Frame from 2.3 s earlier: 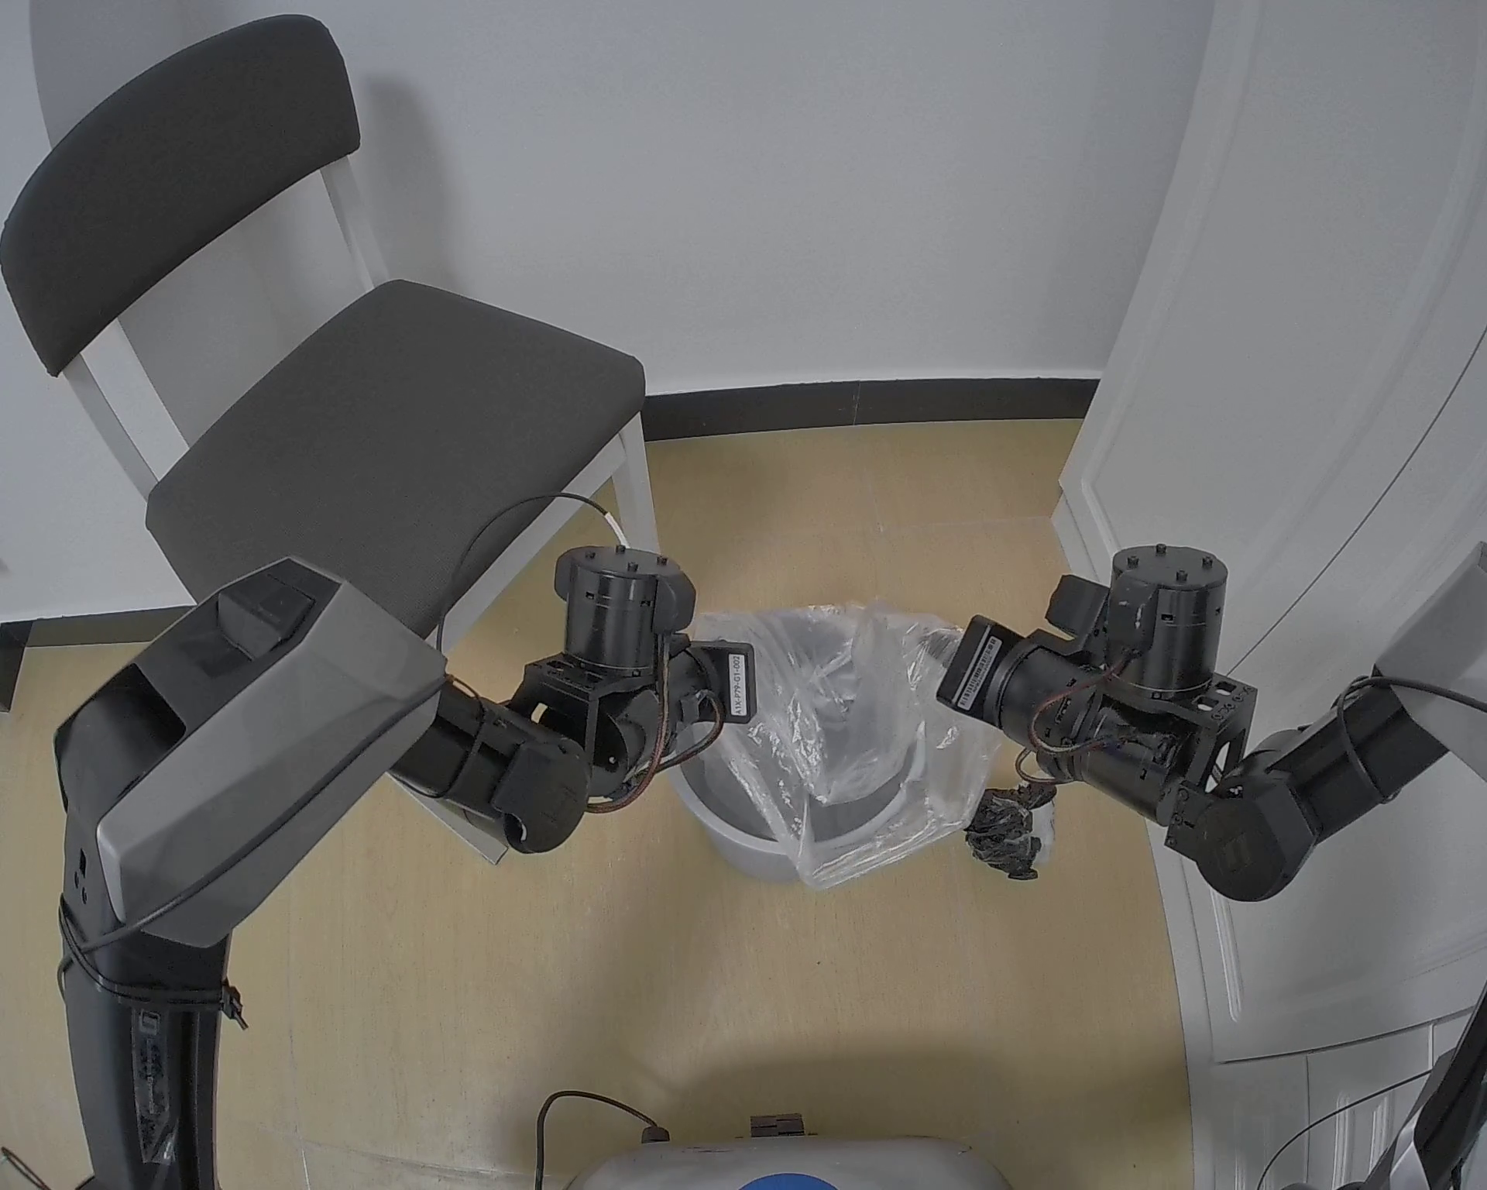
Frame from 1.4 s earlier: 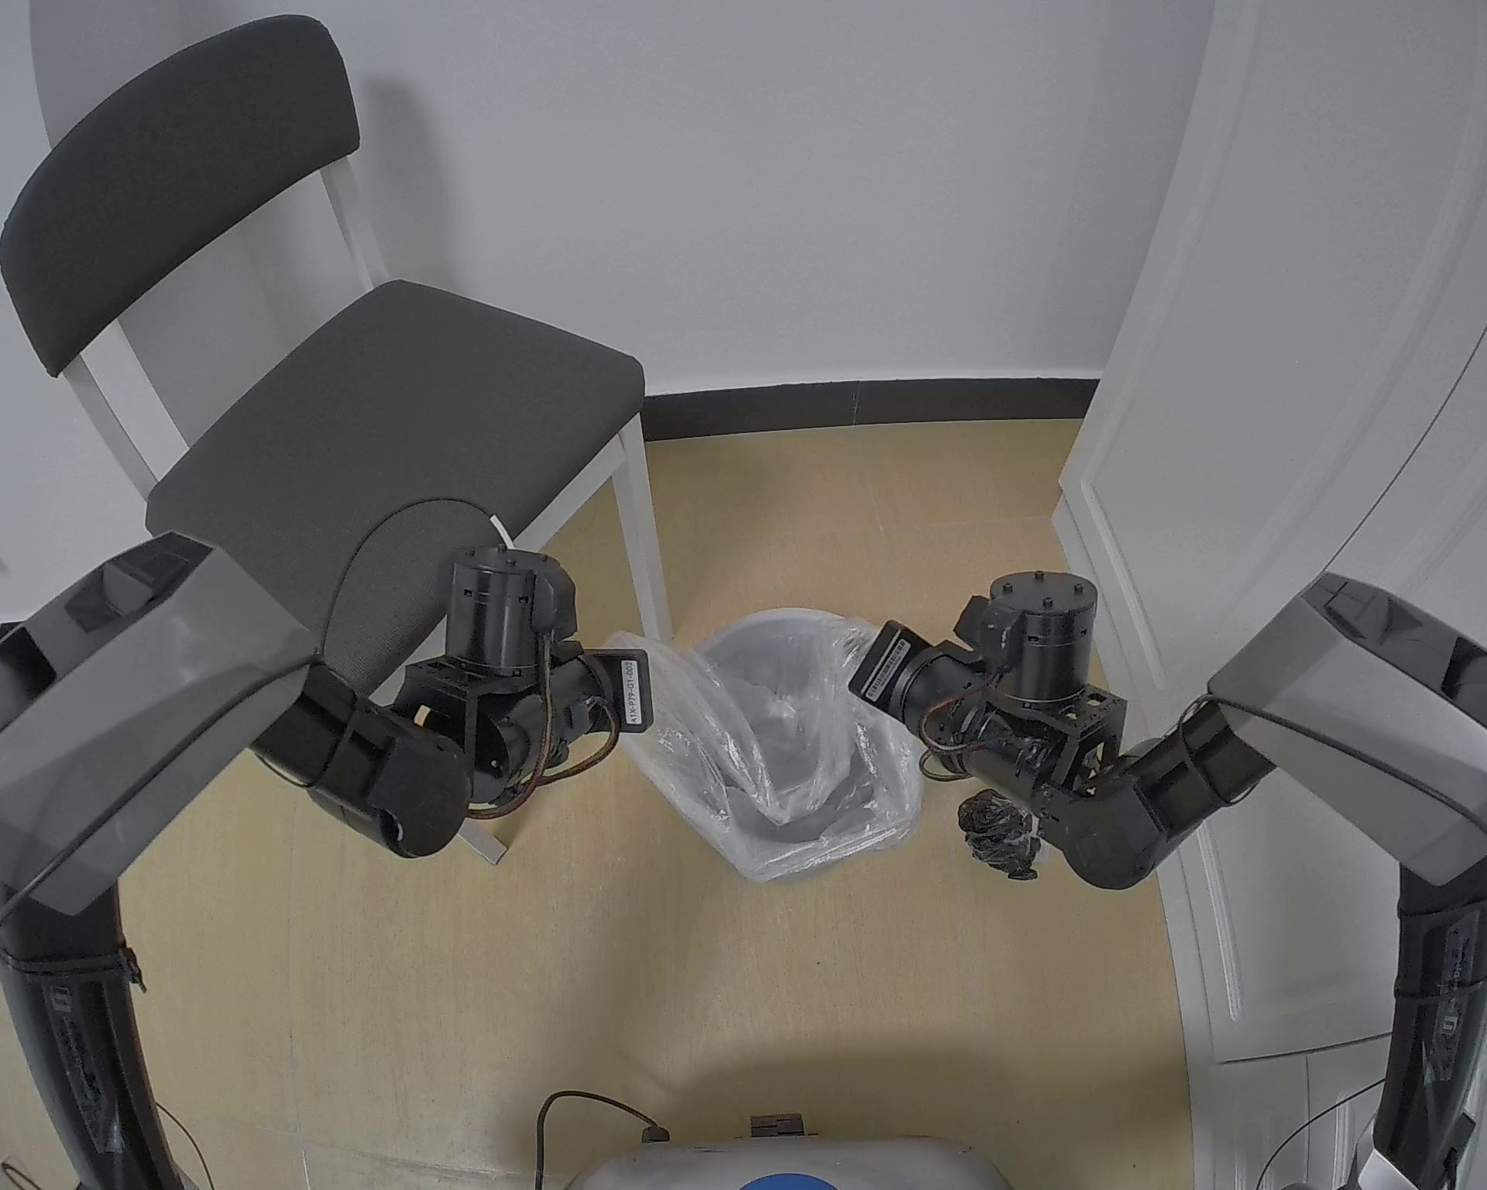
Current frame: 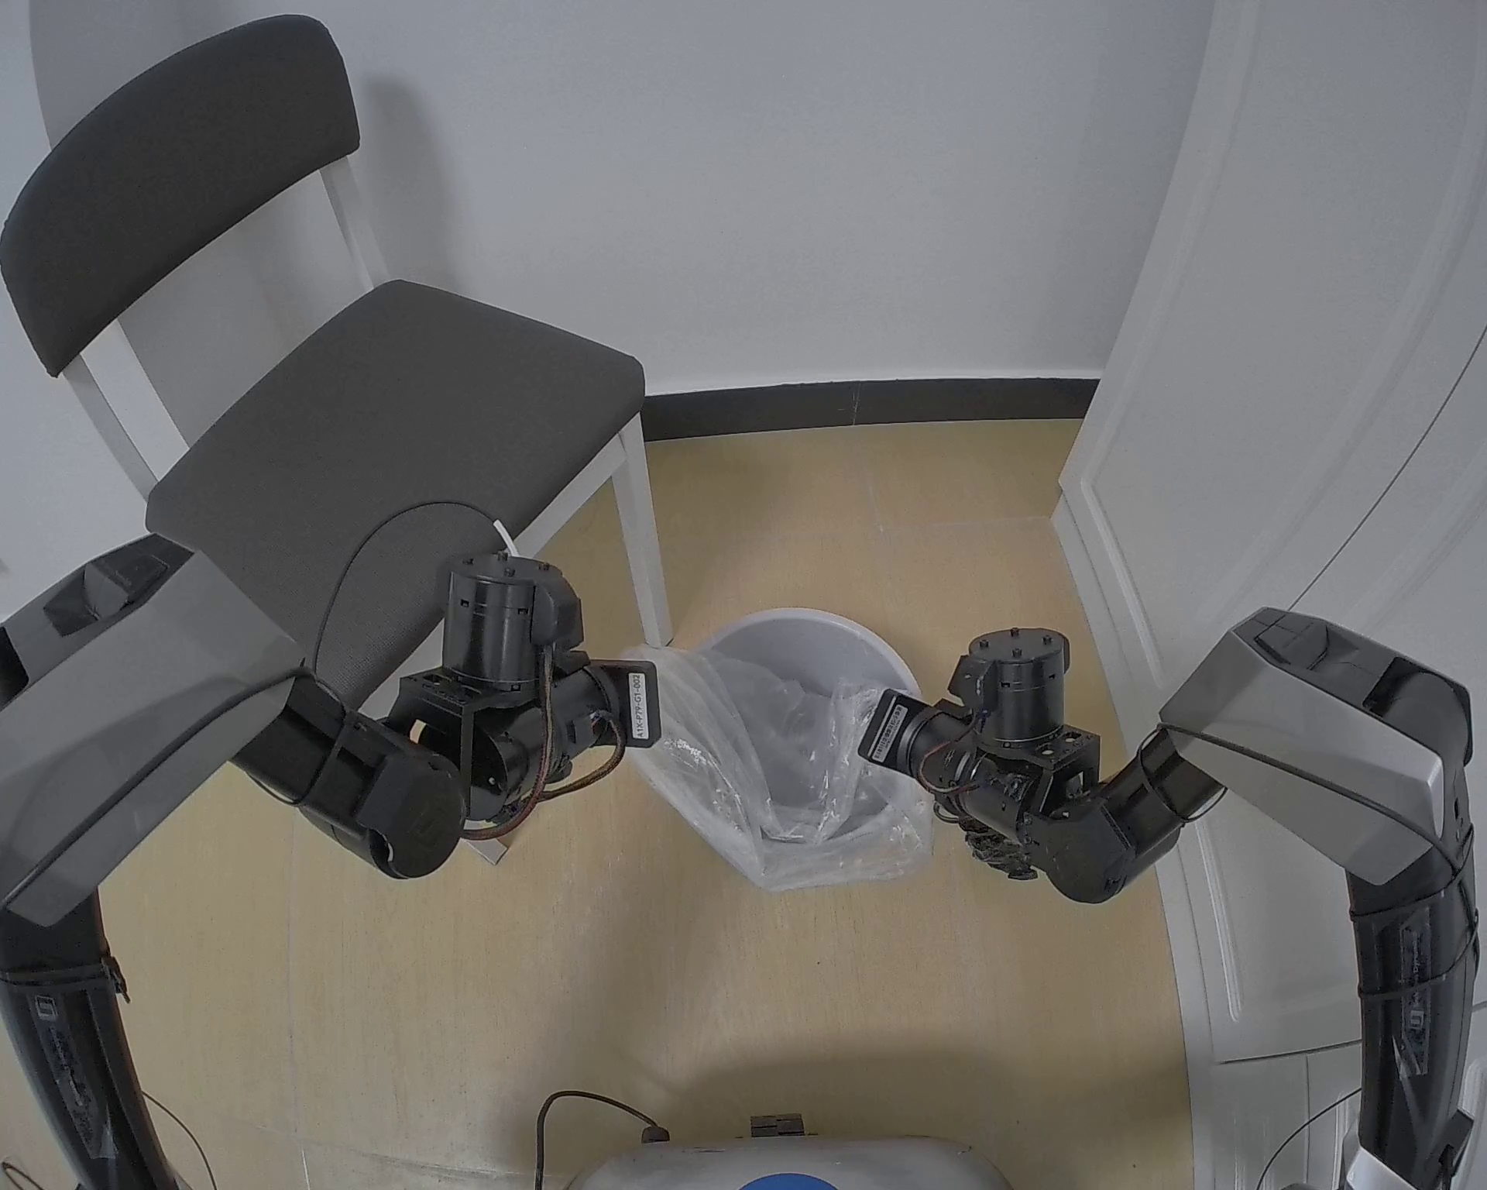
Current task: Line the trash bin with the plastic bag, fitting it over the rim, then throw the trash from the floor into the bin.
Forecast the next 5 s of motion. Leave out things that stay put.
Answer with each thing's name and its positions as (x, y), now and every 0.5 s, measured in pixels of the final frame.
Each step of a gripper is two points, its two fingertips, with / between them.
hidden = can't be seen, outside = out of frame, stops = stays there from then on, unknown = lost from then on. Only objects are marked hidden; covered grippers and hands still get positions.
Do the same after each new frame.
robot's left gripper: (625, 672)/(631, 672) (622, 676)/(629, 677) (627, 681)/(634, 682) (614, 711)/(620, 712) (612, 733)/(618, 735) (602, 681)/(608, 681) (599, 697)/(605, 698) (612, 719)/(618, 720) (603, 718)/(609, 719) (603, 705)/(609, 706) (596, 689)/(601, 690)
robot's right gripper: (868, 712)/(873, 714) (902, 710)/(906, 711) (945, 707)/(950, 707) (966, 729)/(970, 729) (959, 737)/(964, 737) (949, 693)/(954, 694) (946, 707)/(951, 708) (966, 756)/(972, 756) (981, 781)/(986, 781) (985, 791)/(989, 790) (981, 775)/(986, 774)

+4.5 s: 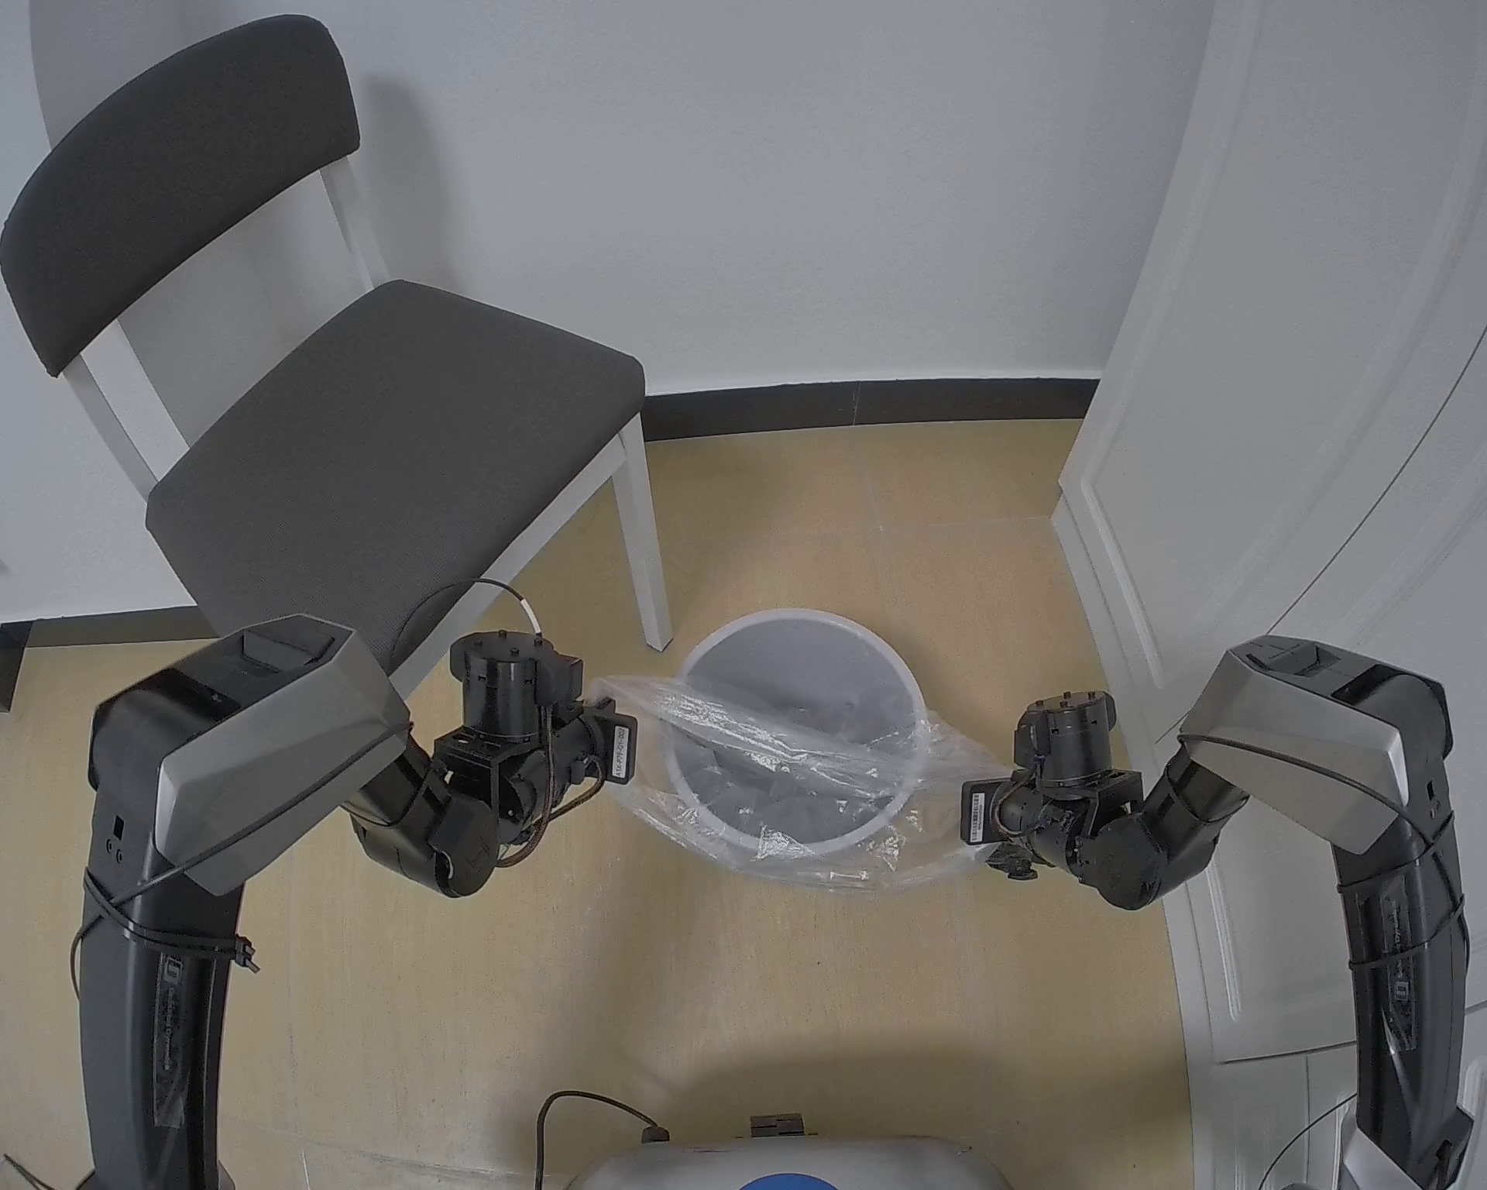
clear plastic bag: (797, 783) (791, 777) (790, 777) (803, 779) (836, 774) (826, 781) (821, 792) (815, 804) (803, 812) (791, 815) (780, 812)
robot's left gripper: (603, 705)/(609, 706) (596, 689)/(601, 690) (596, 688)/(601, 690) (592, 689)/(598, 690) (586, 694)/(592, 695) (574, 695)/(580, 696) (605, 696)/(617, 699) (556, 715)/(657, 734) (532, 766)/(625, 808) (536, 733)/(621, 774) (513, 733)/(601, 773)
robot's right gripper: (985, 791)/(989, 790) (981, 775)/(986, 774) (934, 787)/(1024, 774) (966, 806)/(1034, 789) (1052, 785)/(1099, 778) (1075, 773)/(1116, 769) (1016, 760)/(1075, 750) (987, 745)/(1056, 731) (981, 752)/(1050, 735) stops

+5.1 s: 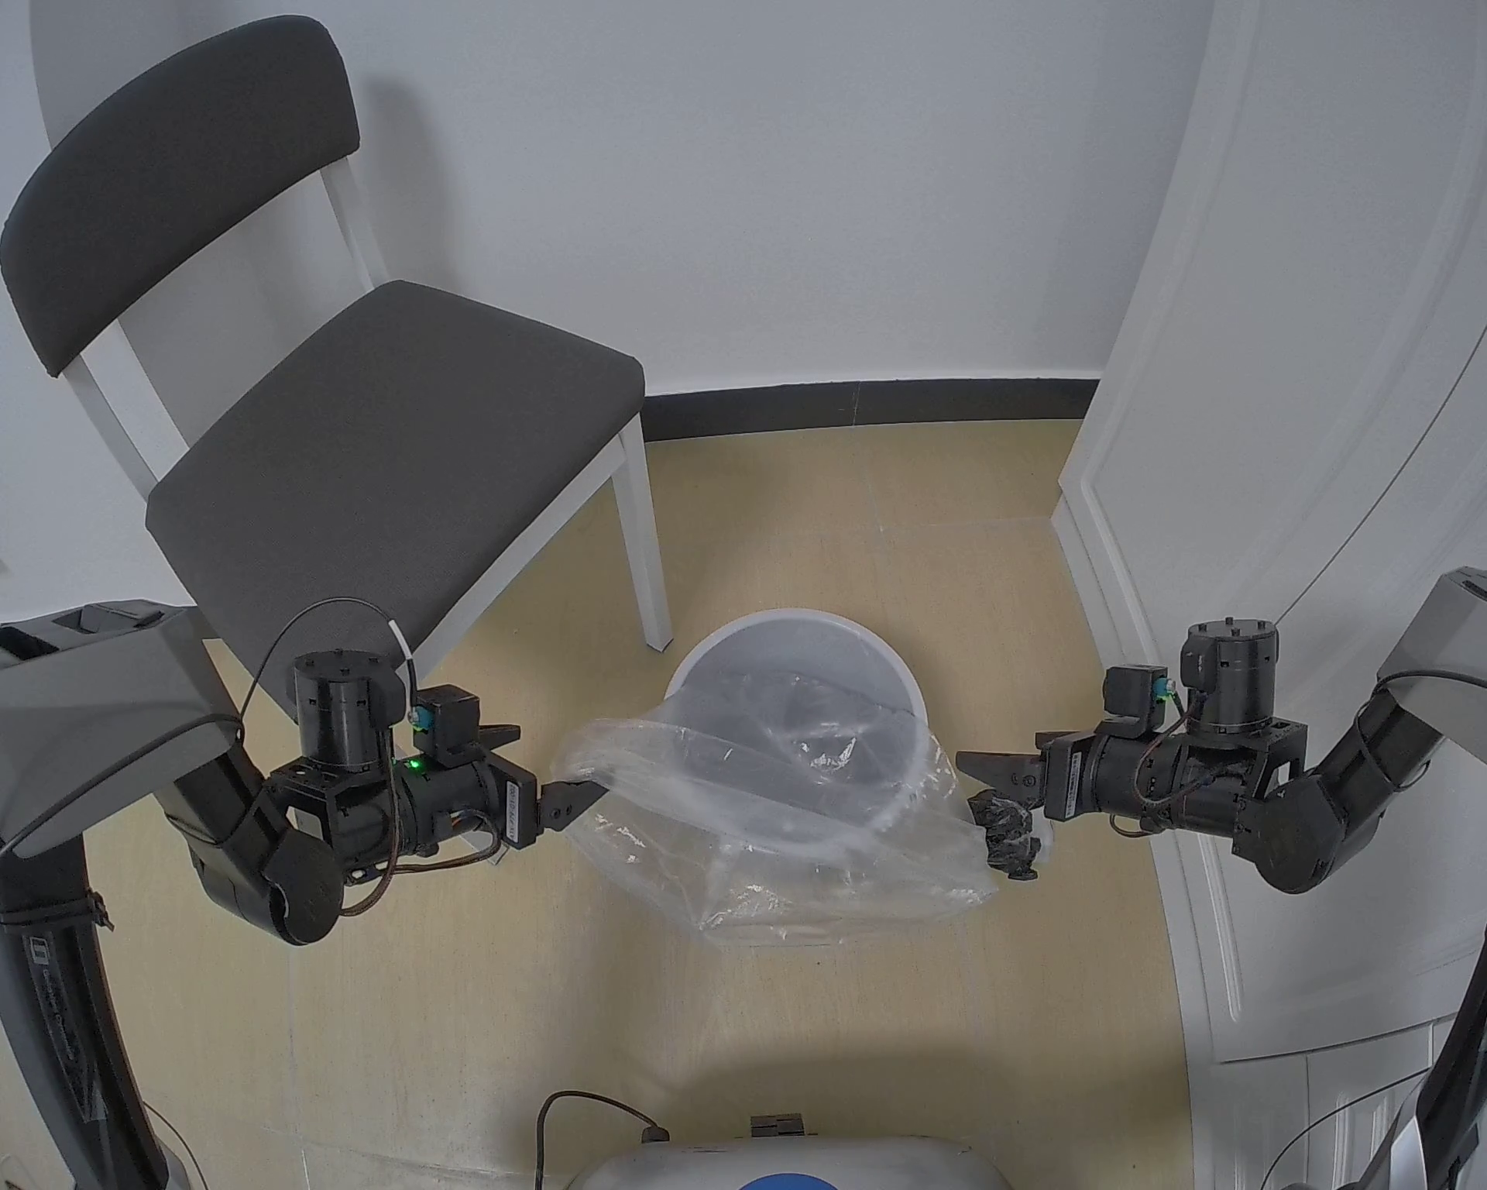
clear plastic bag: (778, 811) (781, 813) (784, 813) (785, 810) (786, 809) (788, 809) (788, 809) (788, 809) (786, 807) (784, 805) (785, 776)
robot's left gripper: (516, 733)/(606, 776) (513, 730)/(605, 776) (524, 727)/(617, 775) (530, 720)/(624, 769) (537, 708)/(632, 752) (541, 717)/(636, 760) (539, 713)/(635, 754) (540, 710)/(636, 750) (539, 711)/(635, 751) (535, 713)/(631, 752) (562, 718)/(634, 781)
robot's right gripper: (964, 761)/(1039, 742) (928, 776)/(1021, 739) (909, 793)/(1009, 734) (927, 819)/(1015, 721) (949, 792)/(1018, 670) (940, 782)/(979, 653) (834, 821)/(865, 691) (771, 873)/(805, 740) (758, 834)/(795, 712) (789, 744)/(792, 736) (797, 637)/(799, 632)

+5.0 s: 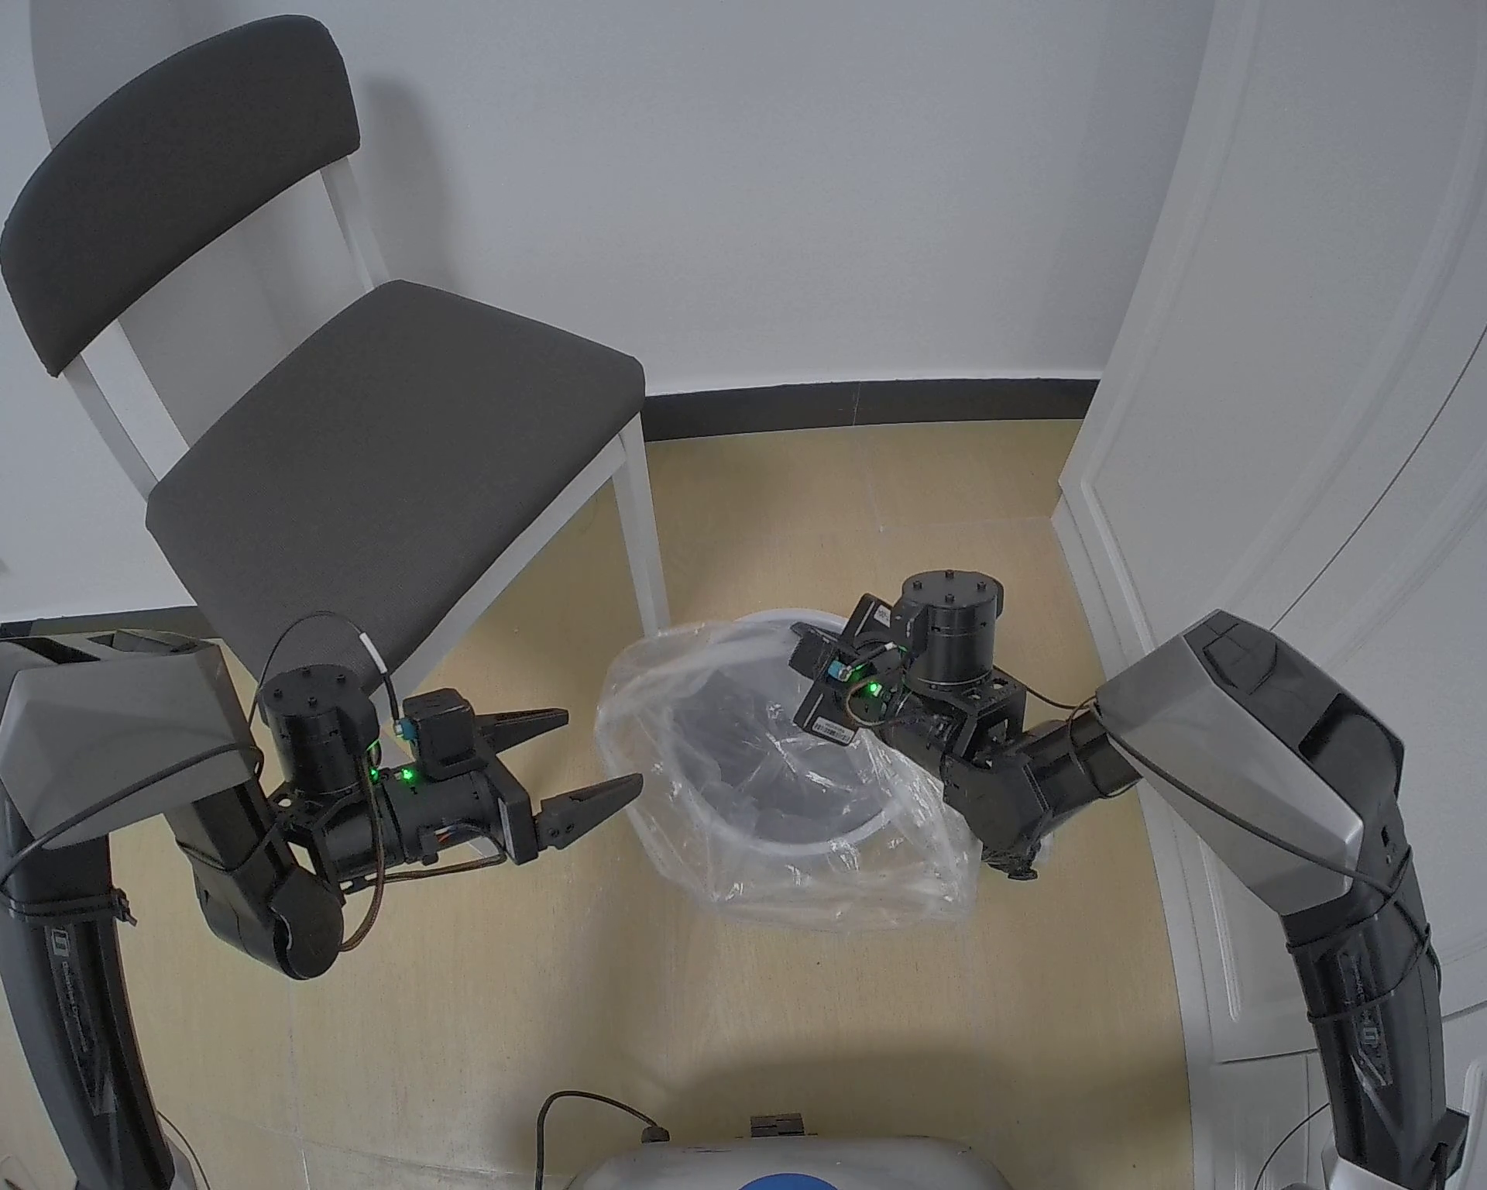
clear plastic bag: (785, 776) (795, 759) (806, 752) (822, 736) (818, 743) (809, 757) (801, 771) (799, 774) (801, 771) (808, 755) (815, 731)
robot's left gripper: (562, 718)/(634, 781) (545, 748)/(591, 825) (511, 718)/(559, 791) (501, 725)/(549, 798) (500, 734)/(549, 807) (501, 718)/(568, 779) (510, 716)/(581, 774) (508, 720)/(584, 776) (507, 722)/(584, 777) (509, 730)/(586, 784) (510, 741)/(586, 795)
robot's right gripper: (797, 637)/(799, 632) (816, 616)/(819, 611) (836, 610)/(839, 606) (881, 577)/(885, 573) (830, 589)/(884, 531) (837, 622)/(926, 562) (854, 712)/(960, 685) (846, 703)/(952, 674) (850, 714)/(925, 691) (878, 613)/(883, 612) (901, 564)/(906, 563)

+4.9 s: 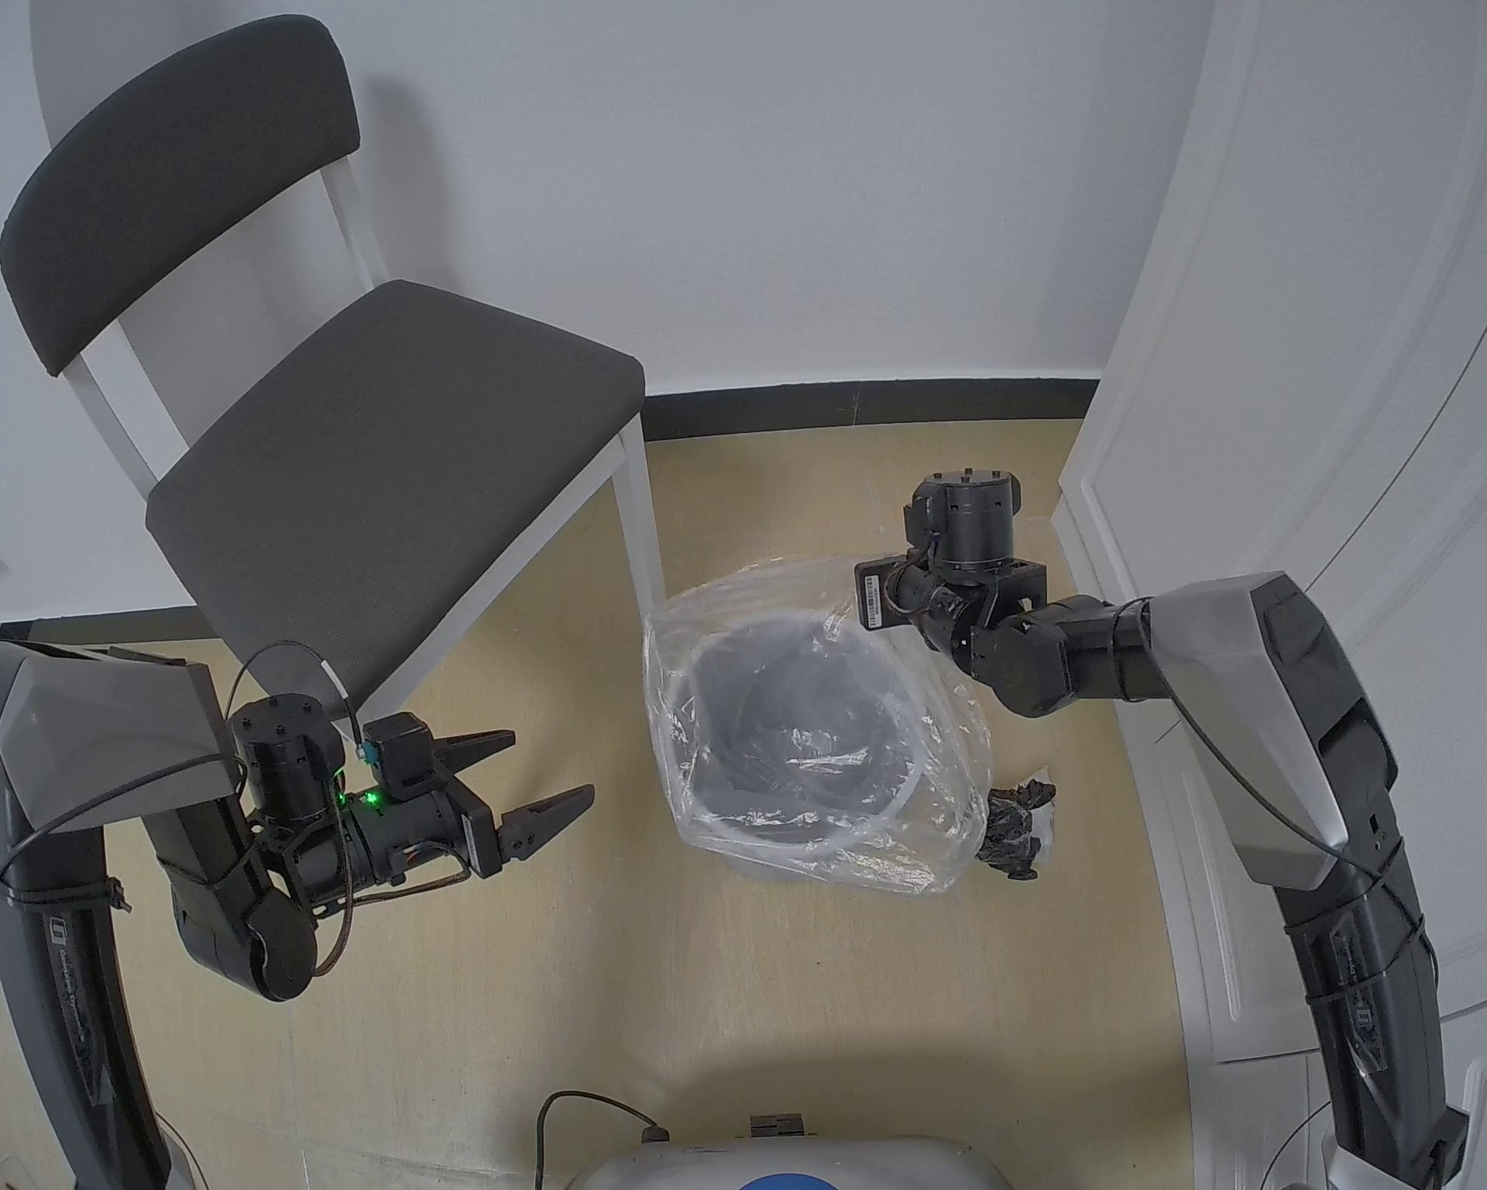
robot's left gripper: (511, 739)/(587, 793) (507, 744)/(584, 797) (520, 710)/(608, 759) (533, 676)/(627, 722) (558, 665)/(663, 693) (588, 618)/(689, 636) (587, 619)/(682, 632) (567, 616)/(660, 621) (585, 614)/(679, 618) (591, 602)/(686, 605) (585, 597)/(678, 600)
robot's right gripper: (892, 565)/(898, 564) (908, 590)/(914, 588) (860, 579)/(954, 558) (893, 625)/(991, 599) (905, 608)/(1008, 591) (856, 660)/(961, 636) (900, 680)/(996, 654) (913, 635)/(1008, 619) (901, 616)/(999, 611) (888, 616)/(984, 613) (901, 628)/(991, 627)

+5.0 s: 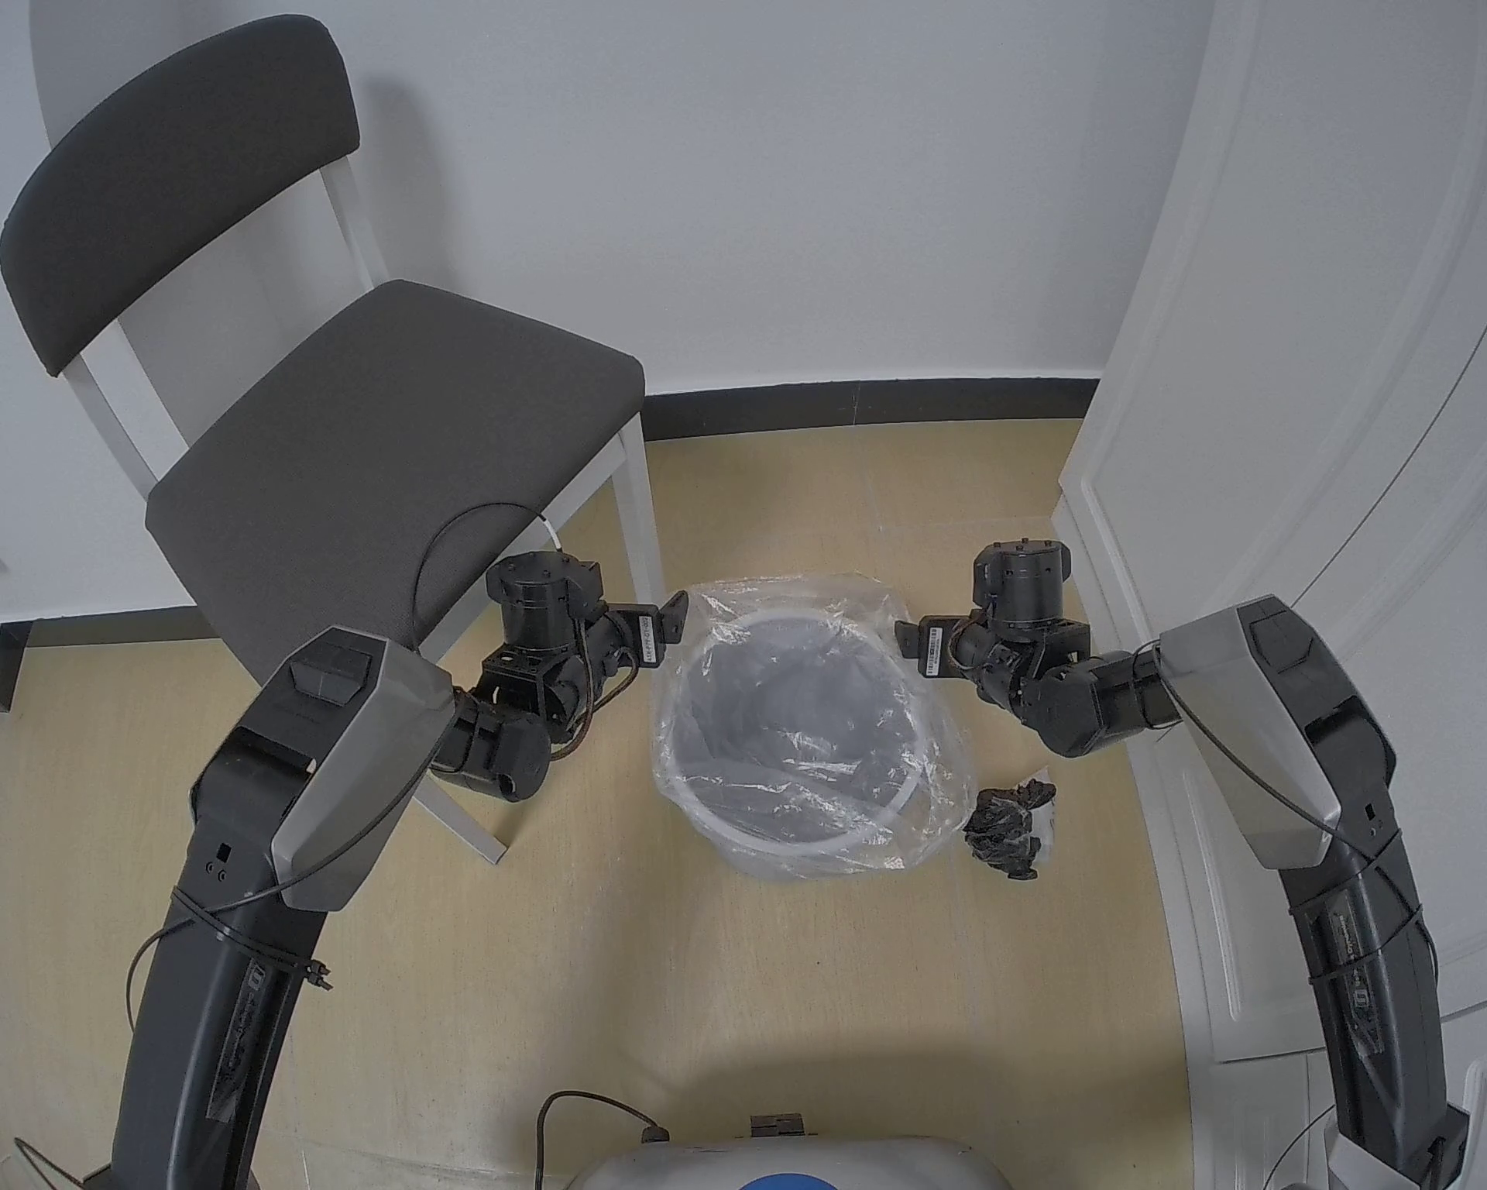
clear plastic bag: (808, 730) (804, 741) (804, 746) (804, 751) (804, 755) (797, 766) stops
robot's left gripper: (585, 597)/(678, 600) (581, 621)/(673, 624) (566, 635)/(658, 639) (549, 657)/(644, 662) (535, 662)/(637, 672) (594, 665)/(705, 683) (587, 657)/(699, 673) (545, 656)/(662, 664) (426, 670)/(543, 671) (329, 641)/(435, 635) (313, 616)/(417, 607)
robot's right gripper: (901, 628)/(991, 627) (901, 637)/(989, 637) (919, 656)/(1004, 656) (933, 658)/(1025, 655) (967, 716)/(1064, 709) (959, 804)/(1052, 796) (929, 818)/(1018, 812) (977, 826)/(1072, 810) (943, 790)/(1043, 733) (826, 818)/(907, 724) (740, 850)/(811, 757)

